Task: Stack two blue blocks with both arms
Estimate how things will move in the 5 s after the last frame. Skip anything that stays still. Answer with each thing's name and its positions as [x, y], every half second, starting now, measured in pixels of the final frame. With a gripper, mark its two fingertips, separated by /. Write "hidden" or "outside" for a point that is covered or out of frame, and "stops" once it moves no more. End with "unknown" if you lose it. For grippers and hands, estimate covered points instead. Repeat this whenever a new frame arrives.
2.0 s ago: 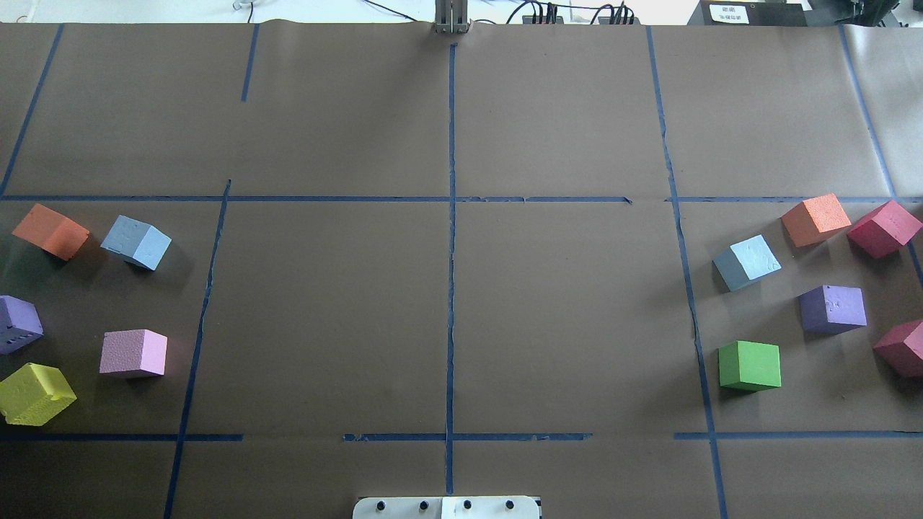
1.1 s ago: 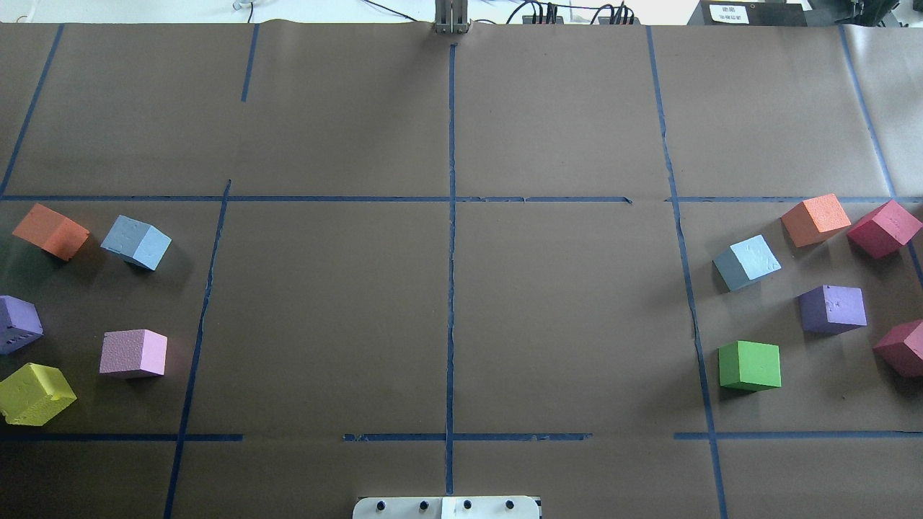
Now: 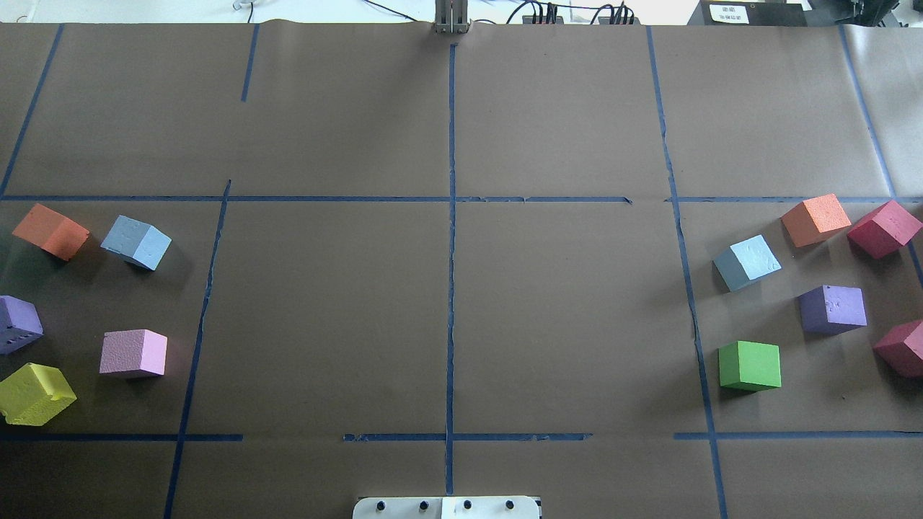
light blue block: [747, 262] [747, 262] [747, 262] [747, 262] [747, 262] [747, 262] [747, 262] [746, 262] [727, 252] [680, 225] [550, 222]
robot's right gripper: outside outside [877, 180]/outside [753, 227]/[801, 217] [737, 245]/[782, 234] [730, 249]/[775, 238] [724, 262]/[768, 250] [725, 269]/[767, 257] [732, 259]/[759, 252] [694, 224]/[723, 218] [534, 219]/[565, 218]

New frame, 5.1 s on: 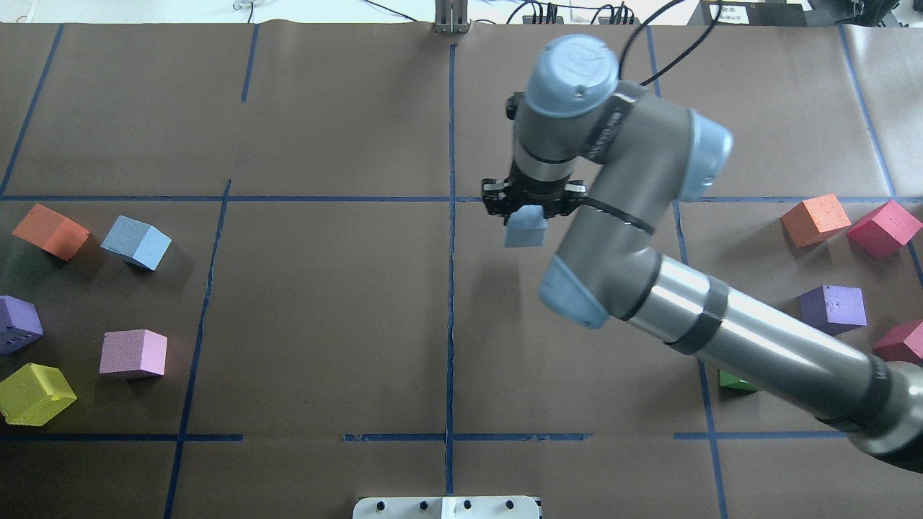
light blue block: [525, 223] [451, 236] [439, 241] [445, 243] stops
robot's left gripper: outside outside outside outside outside outside outside outside [69, 171]/[121, 185] [101, 201]/[147, 214] [107, 217]/[153, 230]
robot's right gripper: [509, 221]/[540, 221] [431, 233]/[461, 237] [424, 238]/[454, 241] [433, 240]/[462, 243] [425, 238]/[473, 243] [421, 224]/[478, 230] [454, 205]/[521, 210] [613, 149]/[682, 143] [745, 132]/[806, 120] [805, 149]/[862, 139] [820, 152]/[878, 143]

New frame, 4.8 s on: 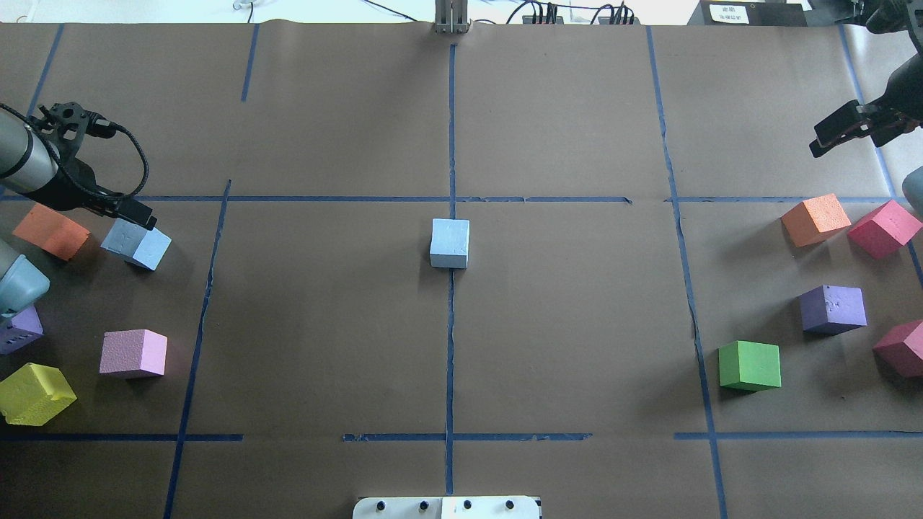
light blue block: [136, 242] [136, 242] [140, 242] [152, 235] [197, 210] [342, 215] [425, 229] [444, 230] stops
robot's left gripper: [107, 211]/[152, 224] [113, 232]/[158, 246] [121, 240]/[161, 254] [125, 240]/[151, 250] [178, 205]/[209, 212] [319, 214]/[354, 216] [418, 233]/[453, 234] [433, 233]/[465, 234] [432, 230]/[465, 232] stops
robot's right gripper: [815, 152]/[872, 142] [831, 150]/[890, 142] [837, 151]/[896, 144] [851, 159]/[910, 152] [896, 187]/outside outside outside stops

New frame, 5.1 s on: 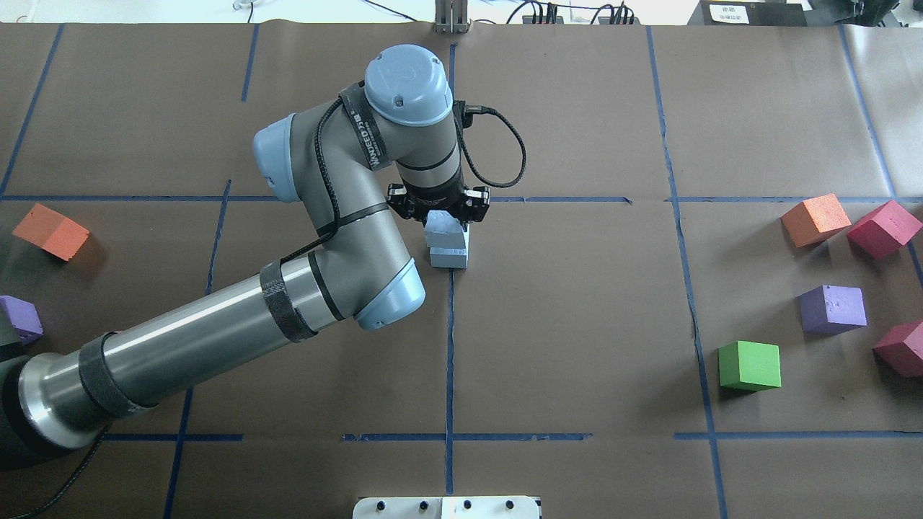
robot's left gripper: [431, 225]/[463, 227] [424, 222]/[475, 224] [418, 209]/[474, 211] [359, 175]/[422, 171] [169, 152]/[235, 159] outside/[15, 140] outside outside outside outside outside

